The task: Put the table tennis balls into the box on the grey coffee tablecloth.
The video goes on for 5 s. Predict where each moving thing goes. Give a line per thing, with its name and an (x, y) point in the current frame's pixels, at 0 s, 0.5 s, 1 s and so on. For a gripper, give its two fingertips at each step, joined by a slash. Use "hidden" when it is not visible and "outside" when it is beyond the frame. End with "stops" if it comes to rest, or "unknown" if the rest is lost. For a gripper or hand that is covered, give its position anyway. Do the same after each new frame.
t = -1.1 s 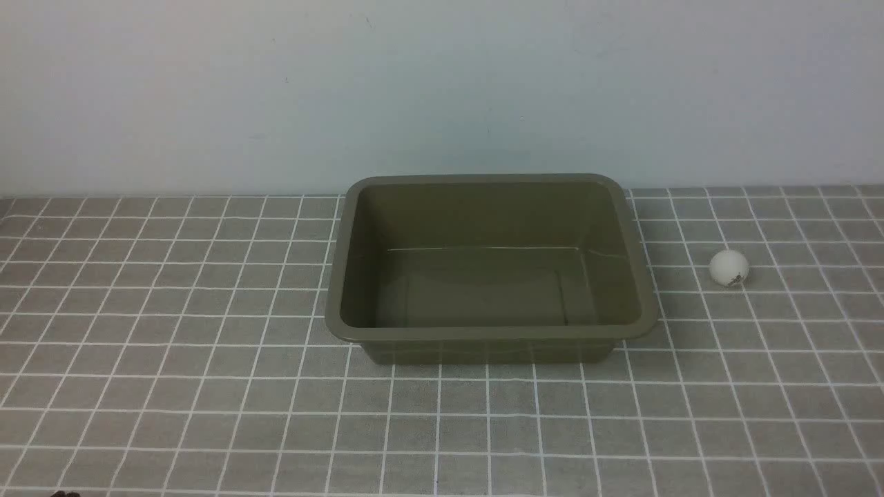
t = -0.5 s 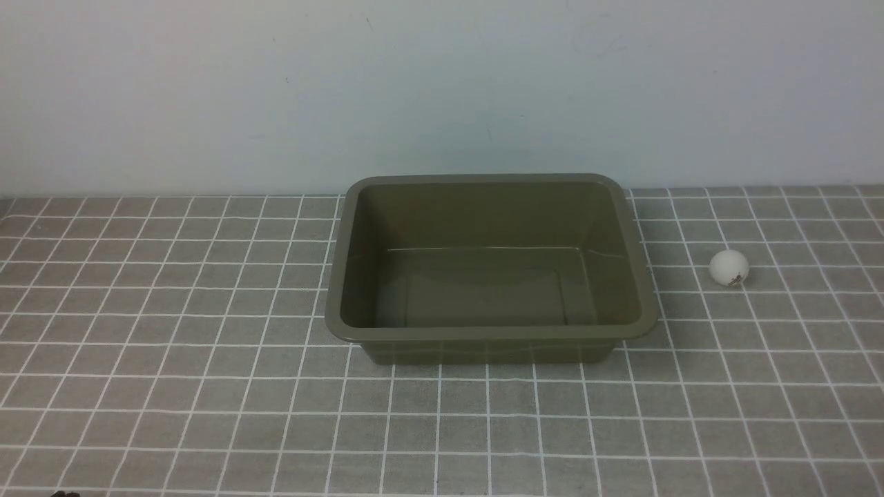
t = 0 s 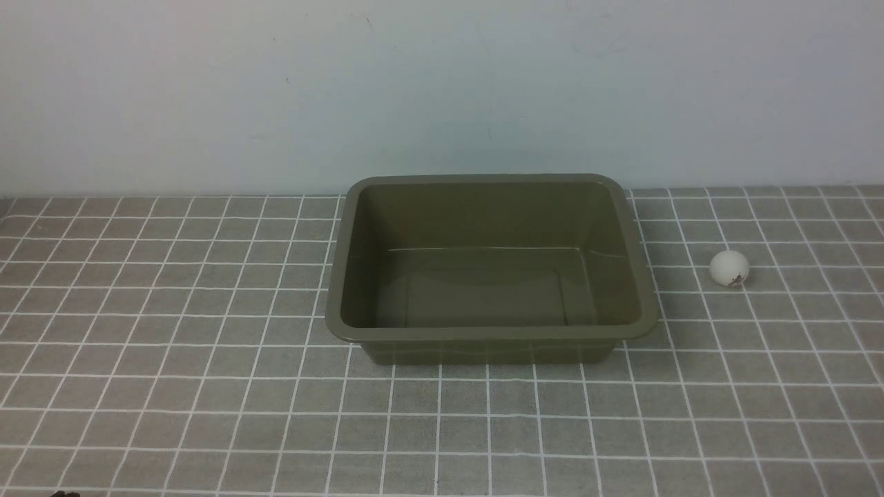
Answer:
white table tennis ball: (729, 268) (729, 268) (729, 268) (729, 268) (729, 268) (732, 268) (700, 209) (598, 174) (481, 311) (428, 311) (416, 304)
robot's right gripper: outside outside outside (771, 225)/(772, 225) (716, 247)/(755, 247) (703, 277)/(756, 278) (723, 218)/(758, 218) (544, 177)/(583, 172) (573, 111)/(627, 104) outside outside

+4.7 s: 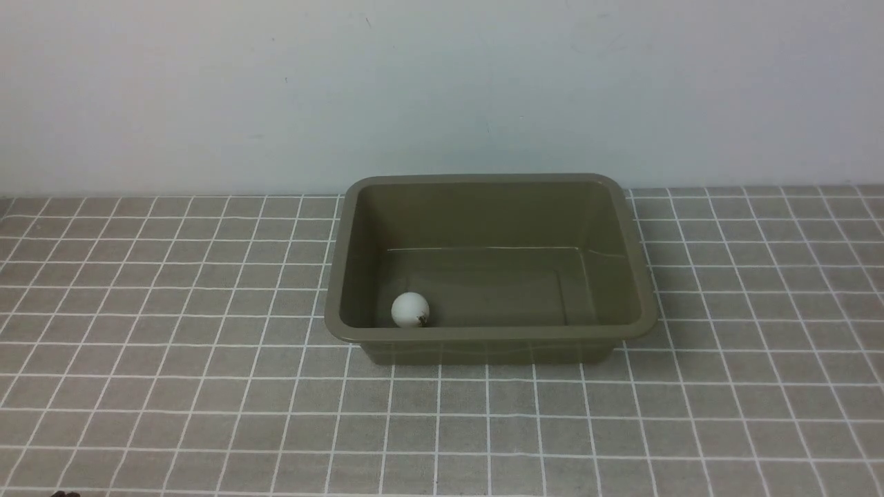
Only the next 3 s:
white table tennis ball: (410, 311) (421, 300) (453, 297) (491, 300) (519, 305) (532, 305) (535, 295)

